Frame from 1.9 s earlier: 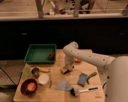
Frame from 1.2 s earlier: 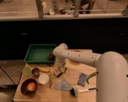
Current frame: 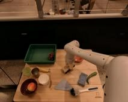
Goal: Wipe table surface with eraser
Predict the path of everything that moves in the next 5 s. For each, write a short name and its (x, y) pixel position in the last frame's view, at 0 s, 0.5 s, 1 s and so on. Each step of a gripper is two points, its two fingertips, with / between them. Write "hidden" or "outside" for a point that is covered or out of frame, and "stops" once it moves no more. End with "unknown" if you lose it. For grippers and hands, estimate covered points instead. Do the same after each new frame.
whiteboard eraser: (68, 68) (61, 70) (63, 74) (68, 73) (64, 70) (64, 72) stops
robot's right gripper: (68, 67)/(67, 66) (60, 67)/(59, 67) (63, 73)/(62, 73) (68, 71)/(67, 70) (64, 68)/(63, 67) (63, 70)/(63, 70) stops

